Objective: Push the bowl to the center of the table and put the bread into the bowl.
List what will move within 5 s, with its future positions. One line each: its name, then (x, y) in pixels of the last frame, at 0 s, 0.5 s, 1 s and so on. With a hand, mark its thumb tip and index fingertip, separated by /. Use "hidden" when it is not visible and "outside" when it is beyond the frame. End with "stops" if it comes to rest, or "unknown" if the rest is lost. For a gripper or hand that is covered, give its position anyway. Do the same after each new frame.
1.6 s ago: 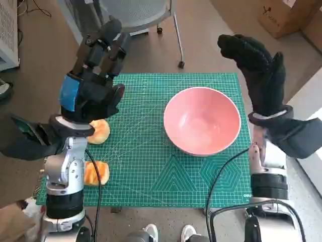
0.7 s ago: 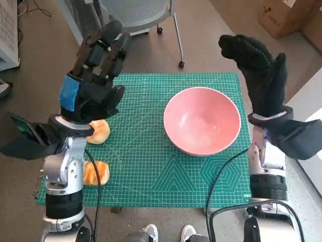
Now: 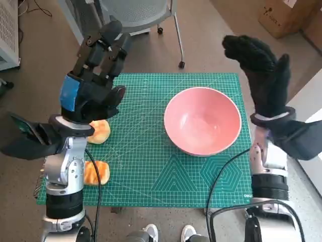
pink bowl: (202, 122) (202, 122) (202, 122) (202, 122) (197, 123) (182, 125) (169, 127) (164, 128) stops
hand on the left: (123, 88)/(119, 23) (122, 89)/(118, 24) (122, 90)/(117, 26) (121, 92)/(116, 28) (119, 95)/(112, 33) (115, 99)/(105, 38) (108, 103)/(94, 43) (104, 105)/(90, 45) (99, 112)/(85, 49) (89, 127)/(74, 57) (78, 143)/(63, 65)
hand on the right: (286, 56)/(226, 40) (285, 70)/(239, 59) (285, 83)/(252, 79) (274, 95)/(251, 95) (254, 96)/(233, 97) (237, 88)/(215, 88) (223, 81)/(201, 83) (221, 78)/(199, 79) (232, 69)/(205, 68) (250, 57)/(211, 51) (267, 46)/(217, 35)

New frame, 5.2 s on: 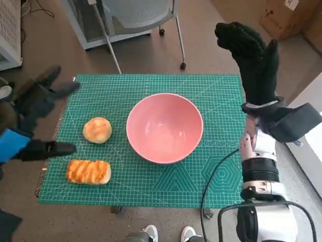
long striped bread: (88, 172) (88, 172) (88, 172) (88, 172) (88, 171) (89, 167) (90, 166) (89, 166) (94, 124) (143, 104) (163, 112)
hand on the left: (74, 149)/(59, 69) (71, 184)/(77, 115) (76, 198)/(86, 140) (79, 197)/(87, 147) (86, 189)/(90, 146) (90, 181)/(95, 147) (91, 180)/(99, 148) (91, 181)/(99, 146) (96, 142)/(99, 98) (141, 119)/(154, 76) (160, 126)/(177, 87)
hand on the right: (274, 41)/(219, 28) (271, 39)/(217, 27) (270, 37)/(216, 26) (271, 36)/(215, 26) (274, 37)/(217, 25) (273, 37)/(216, 26) (272, 39)/(215, 28) (275, 39)/(217, 28) (270, 41)/(213, 31) (268, 48)/(212, 36) (275, 55)/(219, 42)

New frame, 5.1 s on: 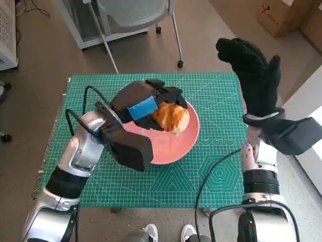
long striped bread: (166, 115) (164, 126) (164, 130) (165, 135) stops
round bread bun: hidden hidden hidden (97, 130) (97, 130) (97, 130) (97, 130) (97, 130) (97, 130) (96, 130) (96, 121)
hand on the left: (162, 129)/(180, 91) (158, 139)/(176, 98) (145, 131)/(153, 80) (132, 122)/(130, 61) (119, 124)/(112, 61) (106, 133)/(98, 74) (99, 139)/(91, 89) (102, 141)/(96, 106) (102, 141)/(101, 110) (101, 141)/(105, 113) (101, 134)/(104, 103)
hand on the right: (276, 57)/(220, 43) (279, 58)/(224, 43) (275, 55)/(220, 42) (271, 53)/(216, 42) (268, 50)/(213, 41) (267, 48)/(212, 40) (269, 47)/(213, 39) (274, 46)/(217, 39) (277, 46)/(220, 37) stops

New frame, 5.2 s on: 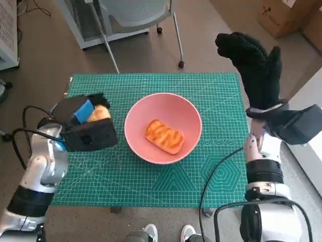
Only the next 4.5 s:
round bread bun: (97, 116) (105, 100) (149, 106) (170, 120) (170, 122) (176, 122) stops
hand on the left: (102, 130)/(104, 96) (107, 115)/(110, 75) (144, 120)/(157, 81) (165, 133)/(184, 98) (162, 135)/(178, 98) (159, 134)/(162, 84) (138, 118)/(122, 65) (114, 92)/(95, 18) (107, 81)/(87, 11) (109, 77)/(89, 9)
hand on the right: (277, 48)/(220, 38) (278, 48)/(220, 38) (273, 50)/(216, 40) (273, 55)/(217, 44) (272, 58)/(217, 46) (268, 57)/(213, 47) (261, 55)/(207, 45) (261, 45)/(204, 37) (261, 39)/(203, 33) (261, 39)/(203, 32)

